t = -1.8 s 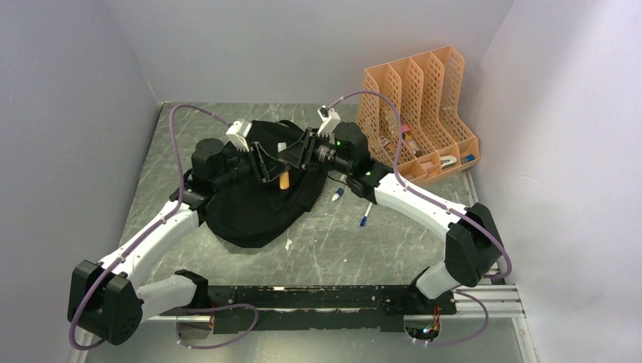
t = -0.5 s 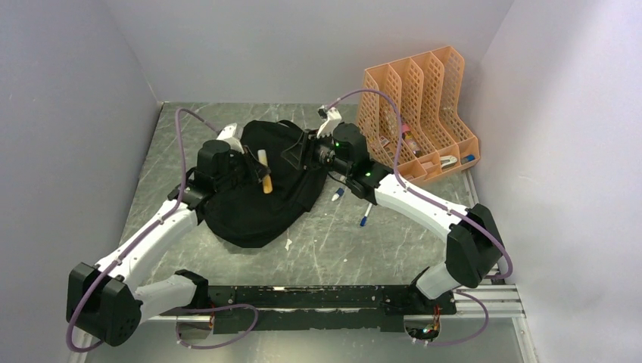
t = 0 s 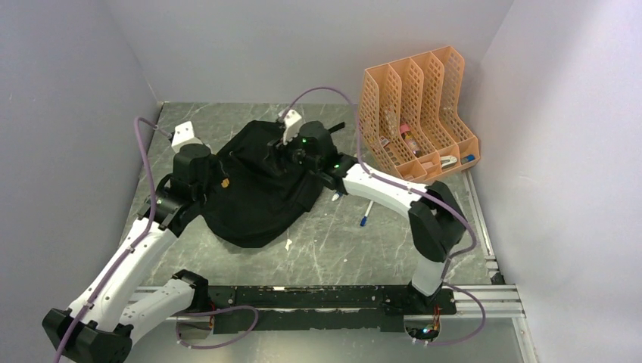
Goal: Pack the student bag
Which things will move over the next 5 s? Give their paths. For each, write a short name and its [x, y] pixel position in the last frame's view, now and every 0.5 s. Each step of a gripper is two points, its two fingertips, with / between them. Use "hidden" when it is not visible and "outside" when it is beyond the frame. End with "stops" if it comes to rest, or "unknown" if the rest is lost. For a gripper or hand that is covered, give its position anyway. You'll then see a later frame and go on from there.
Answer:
orange highlighter: [223, 173] [221, 178] [222, 179] [231, 180] [246, 175] [259, 165] [266, 156] [269, 164] [274, 170] stops
robot's left gripper: [217, 163]/[219, 162] [214, 168]/[216, 167] [216, 170]/[217, 169] [228, 173]/[230, 172] [248, 173]/[249, 173] [261, 163]/[262, 162] [268, 154]/[269, 153] [270, 163]/[271, 162] [276, 163]/[277, 162] [279, 175]/[280, 174] [279, 170]/[280, 169]
robot's right gripper: [264, 161]/[277, 150] [253, 167]/[264, 150] [259, 168]/[269, 152] [268, 154]/[268, 154] [266, 152]/[266, 151] [267, 153]/[267, 153] [272, 155]/[272, 155] stops

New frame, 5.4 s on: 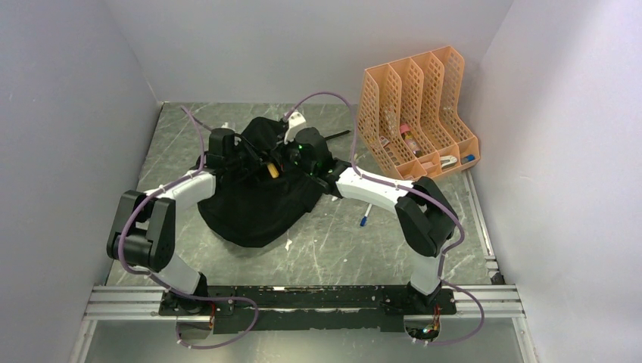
small blue and white tube: [338, 195] [338, 195] [338, 195] [338, 195] [338, 195] [338, 195] [336, 191] [332, 185] [327, 179] [313, 172] [301, 171]
robot's left gripper: [269, 160]/[270, 159] [270, 160]/[276, 154] [267, 158]/[272, 154] [248, 180]/[250, 179] [237, 173]/[239, 172] [237, 175]/[239, 174] [237, 178]/[239, 177] [237, 179]/[239, 178] [249, 175]/[256, 173] [271, 168]/[281, 167] [274, 165]/[282, 165]
robot's right gripper: [272, 152]/[272, 152] [272, 152]/[272, 152] [271, 152]/[272, 151] [273, 150]/[282, 145] [324, 159]/[343, 161] [337, 179]/[351, 184] [336, 185]/[348, 190] [338, 189]/[345, 191] [334, 175]/[340, 177] [289, 165]/[293, 165] [279, 163]/[283, 163]

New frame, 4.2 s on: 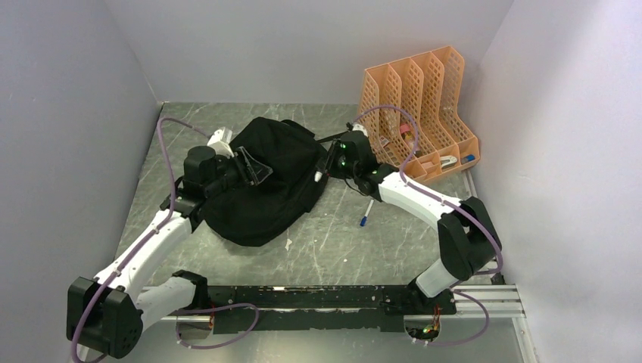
small blue and white tube: [320, 172] [307, 171] [295, 170] [282, 169] [279, 172] [276, 174] [255, 176] [242, 179] [246, 179] [254, 175] [263, 165]
robot's left gripper: [261, 172]/[271, 170] [273, 166]/[282, 166] [275, 166]/[283, 166] [277, 169]/[285, 169] [280, 170]/[286, 170] [281, 173]/[284, 173] [258, 181]/[262, 180] [241, 180]/[246, 178] [243, 182]/[248, 180] [254, 177]/[258, 175] [263, 159]/[266, 157]
robot's right gripper: [318, 165]/[324, 166] [279, 167]/[283, 166] [284, 161]/[288, 161] [280, 157]/[284, 157] [276, 161]/[279, 160] [274, 164]/[280, 163] [276, 160]/[288, 155] [262, 166]/[276, 156] [270, 161]/[274, 157] [270, 158]/[270, 158] [269, 158]/[269, 158]

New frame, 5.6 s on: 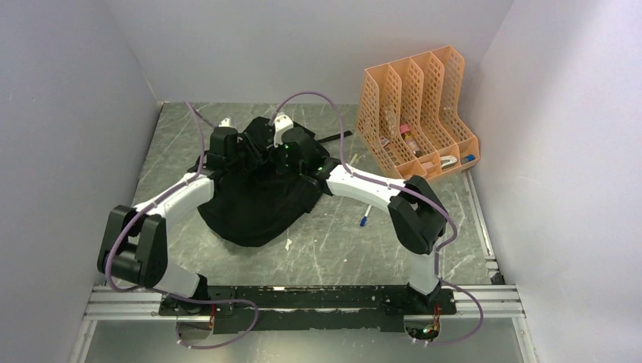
white pen with yellow cap: [348, 167] [348, 167] [348, 167] [348, 167] [348, 167] [348, 167] [344, 166] [333, 163] [322, 159] [298, 156] [286, 154]
robot's left gripper: [261, 160]/[268, 156] [240, 170]/[247, 167] [234, 174]/[241, 172] [234, 175]/[241, 172] [233, 176]/[240, 174] [233, 177]/[240, 174] [233, 176]/[240, 174] [235, 176]/[244, 173] [251, 166]/[263, 164] [261, 164]/[271, 164] [268, 163]/[277, 162]
robot's right gripper: [270, 157]/[270, 157] [270, 158]/[279, 154] [321, 164]/[336, 167] [345, 160]/[357, 165] [347, 159]/[357, 164] [348, 163]/[355, 167] [351, 165]/[353, 166] [353, 169]/[355, 170] [333, 158]/[335, 158] [295, 152]/[297, 152] [285, 150]/[287, 150]

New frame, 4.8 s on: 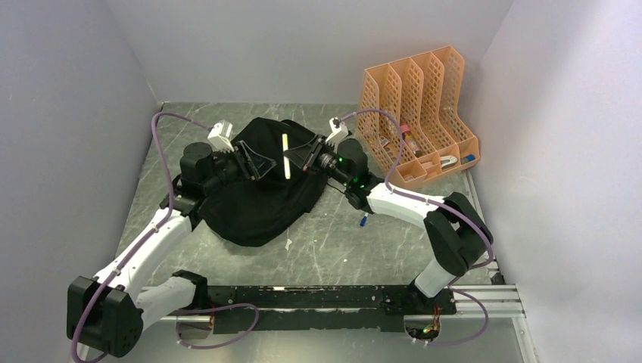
white pen with yellow cap: [286, 156] [285, 149] [280, 151] [275, 153] [266, 157] [246, 162] [236, 165] [236, 165] [245, 168] [259, 173] [265, 174]
robot's left gripper: [266, 163]/[275, 162] [272, 163]/[280, 162] [276, 164]/[283, 163] [279, 164]/[282, 163] [276, 165]/[278, 165] [246, 172]/[248, 171] [240, 174]/[243, 173] [240, 174]/[242, 173] [247, 175]/[249, 174] [264, 183]/[266, 182] [269, 185]/[271, 184]
robot's right gripper: [286, 152]/[288, 152] [284, 146]/[286, 146] [279, 147]/[281, 147] [274, 150]/[275, 150] [273, 151]/[279, 151] [274, 150]/[286, 146] [262, 176]/[272, 163] [269, 164]/[275, 157] [271, 160]/[271, 160] stops

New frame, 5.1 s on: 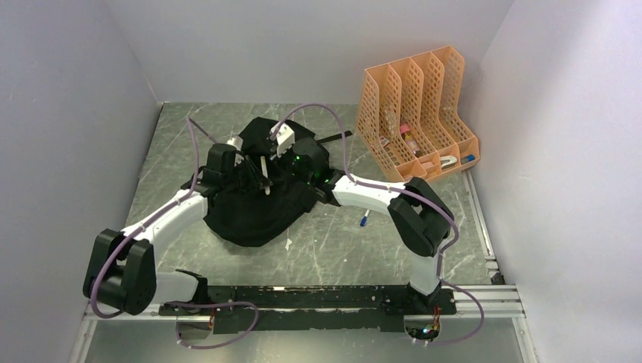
white pen with yellow cap: [266, 174] [266, 166] [267, 157] [274, 163] stops
white marker with blue cap: [367, 213] [367, 213] [367, 213] [367, 213] [367, 213] [367, 213] [367, 213] [367, 213] [367, 213] [365, 209] [329, 171]
robot's left gripper: [269, 183]/[270, 182] [268, 165]/[270, 164] [269, 163]/[274, 160] [265, 162]/[270, 158] [248, 169]/[252, 167] [236, 171]/[242, 169] [234, 170]/[241, 168] [237, 172]/[243, 170] [240, 172]/[246, 169] [248, 168]/[254, 165] [282, 160]/[292, 159]
robot's right gripper: [271, 156]/[271, 156] [270, 158]/[271, 158] [271, 158]/[271, 158] [271, 159]/[272, 158] [270, 156]/[278, 151] [326, 166]/[341, 170] [365, 204]/[380, 211] [366, 205]/[379, 209] [369, 205]/[376, 208] [370, 204]/[371, 204] [331, 157]/[331, 157]

